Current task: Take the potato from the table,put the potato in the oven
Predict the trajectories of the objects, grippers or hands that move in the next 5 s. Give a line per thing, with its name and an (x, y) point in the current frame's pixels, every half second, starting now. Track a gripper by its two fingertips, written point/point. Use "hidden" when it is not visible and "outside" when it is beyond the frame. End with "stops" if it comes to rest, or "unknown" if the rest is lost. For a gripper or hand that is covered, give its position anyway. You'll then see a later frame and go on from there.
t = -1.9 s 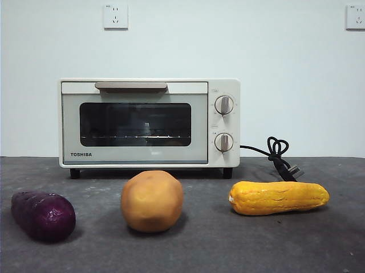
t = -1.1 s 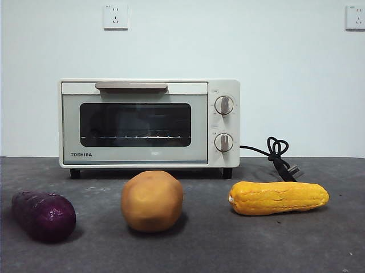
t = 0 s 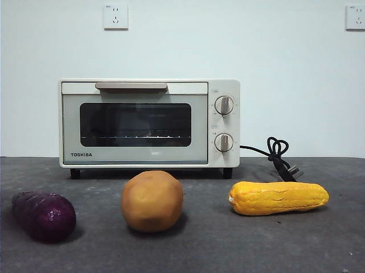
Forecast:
oven door with glass window: (135, 123) (135, 123) (135, 123) (135, 123) (135, 123) (134, 123) (132, 126) (126, 144) (123, 170) stops
left gripper: outside outside outside outside (111, 71)/(114, 68) (112, 84)/(115, 81) (111, 93)/(115, 90) (110, 118)/(114, 116) (101, 87)/(105, 84) (76, 7)/(80, 5) outside
right gripper: outside outside outside outside outside outside outside outside outside (272, 12)/(312, 45) (168, 77)/(233, 117)

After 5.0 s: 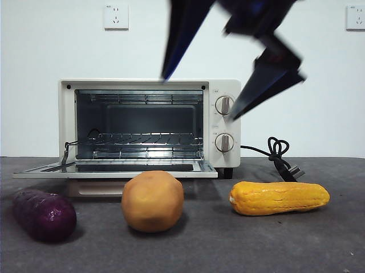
orange-brown potato: (152, 201) (152, 201) (142, 198) (145, 99) (177, 110) (164, 124) stops
left gripper: outside outside outside outside outside outside outside outside outside (18, 141)/(22, 137) (22, 184)/(26, 181)
right gripper: (164, 80)/(229, 120) (116, 180)/(194, 191) (109, 202)/(175, 206) (117, 99)/(173, 111) (158, 111)/(195, 120) (145, 123)/(181, 133) (146, 112)/(190, 126) (169, 63)/(219, 81) (203, 2)/(258, 30) outside outside

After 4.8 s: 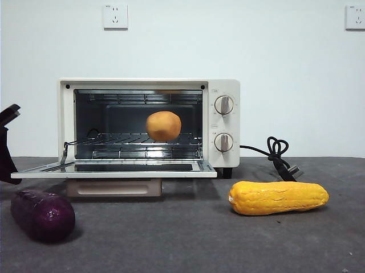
oven door with glass window: (123, 169) (123, 169) (126, 149) (133, 127) (135, 123) stops
left gripper: (18, 184)/(22, 181) (29, 184)/(33, 181) (43, 164)/(46, 160) (59, 124)/(61, 121) (46, 69)/(50, 66) (31, 22)/(35, 18) outside outside outside outside outside

